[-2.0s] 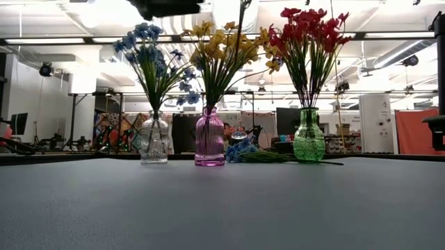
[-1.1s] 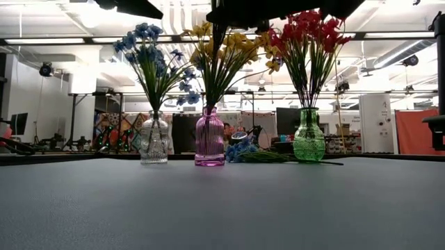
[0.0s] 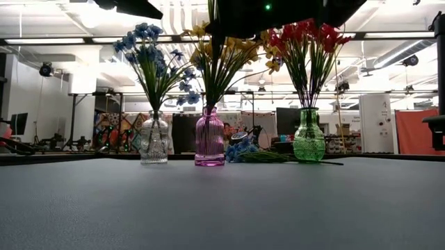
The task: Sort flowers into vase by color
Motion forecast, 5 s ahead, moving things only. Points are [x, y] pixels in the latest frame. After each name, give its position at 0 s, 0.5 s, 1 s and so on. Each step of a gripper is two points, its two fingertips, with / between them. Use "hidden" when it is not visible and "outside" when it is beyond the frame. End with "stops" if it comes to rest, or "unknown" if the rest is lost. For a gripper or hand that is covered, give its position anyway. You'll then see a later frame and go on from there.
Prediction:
robot's left gripper: [158, 16]/[161, 17] [158, 16]/[161, 17] [158, 16]/[161, 17] [160, 16]/[162, 15] [165, 49]/[169, 45] [167, 106]/[175, 105] [180, 115]/[192, 117] [187, 116]/[199, 118] [192, 113]/[212, 117] [184, 115]/[209, 117] [203, 121]/[227, 124]
robot's right gripper: [208, 30]/[208, 30] [206, 36]/[206, 36] [207, 39]/[207, 39] stops

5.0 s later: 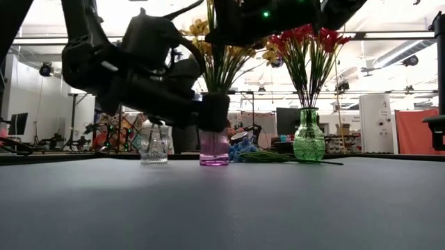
yellow flower bunch: [218, 22] [220, 24] [220, 24] [220, 25] [221, 26] [221, 26] [221, 27] [221, 28] [221, 28] [221, 29] [220, 33]
robot's left gripper: [203, 121]/[227, 124] [204, 128]/[227, 131] [197, 132]/[221, 136] [209, 134]/[233, 137] [210, 140]/[232, 143] [212, 141]/[230, 142] [204, 138]/[229, 140] [208, 133]/[233, 136] [212, 138]/[236, 140] [214, 139]/[235, 140] [215, 140]/[234, 140]
robot's right gripper: [208, 40]/[208, 40] [208, 42]/[208, 42] [208, 43]/[208, 43] [208, 44]/[209, 44] [208, 46]/[209, 46] [209, 46]/[209, 47] stops

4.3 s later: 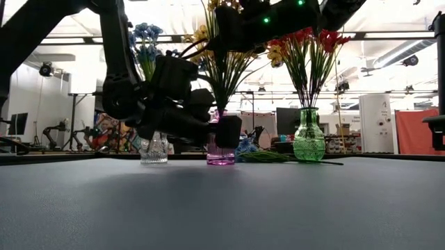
yellow flower bunch: [221, 28] [221, 31] [220, 35] [220, 38] [218, 49] [216, 56] [217, 57] [218, 56] [218, 55] [217, 53] [217, 51]
yellow flower bunch: [230, 71] [230, 71] [230, 72] [229, 72] [229, 75] [230, 77] [231, 77] [233, 77] [235, 77] [237, 76] [239, 76]
robot's left gripper: [214, 139]/[237, 140] [215, 139]/[233, 140] [215, 140]/[233, 142] [214, 141]/[233, 142] [214, 142]/[232, 143] [214, 142]/[232, 143] [213, 142]/[234, 145] [214, 140]/[236, 142] [209, 137]/[231, 140] [204, 134]/[226, 140] [203, 130]/[225, 137]
robot's right gripper: [209, 49]/[210, 49] [209, 50]/[210, 50] [210, 51]/[211, 51] [213, 60]/[214, 60] [212, 70]/[213, 70] [209, 83]/[210, 83] [210, 82]/[210, 82] [208, 81]/[215, 82] [206, 79]/[215, 81] [208, 77]/[219, 79] [208, 73]/[220, 76]

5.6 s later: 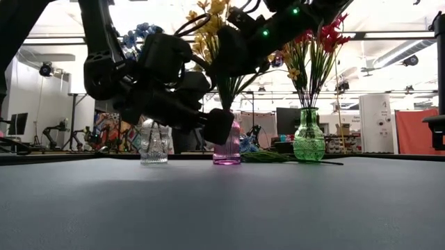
yellow flower bunch: [218, 51] [220, 52] [222, 53] [222, 53] [222, 53] [223, 54] [225, 56] [227, 55] [223, 58] stops
yellow flower bunch: [242, 76] [244, 76] [246, 76] [248, 76] [249, 76] [250, 76] [253, 76] stops
pink glass vase: [227, 138] [227, 138] [228, 138] [230, 138] [231, 138] [233, 138] stops
robot's left gripper: [203, 124]/[225, 131] [202, 122]/[224, 129] [201, 123]/[223, 131] [205, 101]/[227, 108] [208, 93]/[229, 101] [211, 90]/[231, 97] [212, 87]/[233, 93] [213, 87]/[234, 93] [209, 86]/[230, 93] [209, 85]/[230, 93] [209, 81]/[230, 92]
robot's right gripper: [209, 73]/[222, 76] [216, 85]/[226, 84] [219, 81]/[230, 82] [215, 77]/[223, 76] [216, 74]/[226, 76] [218, 75]/[228, 77] [222, 73]/[232, 77] [226, 71]/[234, 77] [231, 56]/[237, 66] [233, 31]/[237, 46] [233, 6]/[236, 24]

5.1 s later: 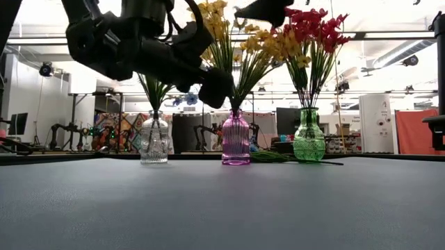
blue flower bunch: [270, 155] [270, 155] [270, 155] [270, 155] [270, 155] [270, 155] [270, 155] [271, 155] [280, 155] [295, 157] [313, 157]
robot's left gripper: [209, 80]/[229, 91] [199, 66]/[209, 69] [184, 43]/[187, 42] [168, 61]/[164, 60] [167, 48]/[166, 50] [168, 45]/[167, 49] [172, 38]/[173, 43] [172, 42]/[172, 48] stops
robot's right gripper: outside/[235, 15] outside outside/[311, 10] [343, 95]/[353, 99] [338, 147]/[351, 147] [330, 143]/[343, 142] [326, 158]/[338, 156] [327, 169]/[334, 168] [329, 170]/[329, 170] [342, 171]/[342, 171] [414, 155]/[414, 155]

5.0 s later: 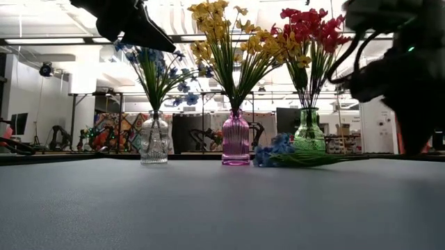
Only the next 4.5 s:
blue flower bunch: [313, 157] [330, 160] [330, 160] [326, 156] [323, 152] [310, 102] [303, 12] [267, 2] [253, 3] [239, 3]
robot's left gripper: [172, 43]/[174, 49] [173, 38]/[174, 43] [171, 24]/[171, 25] [171, 24]/[172, 24] [170, 19]/[175, 12] [169, 12]/[171, 3] [174, 11]/[175, 0] outside outside outside
robot's right gripper: [414, 155]/[414, 155] outside [396, 143]/[405, 149] [352, 170]/[359, 169] [355, 170]/[355, 170] [328, 117]/[328, 118] outside outside outside outside

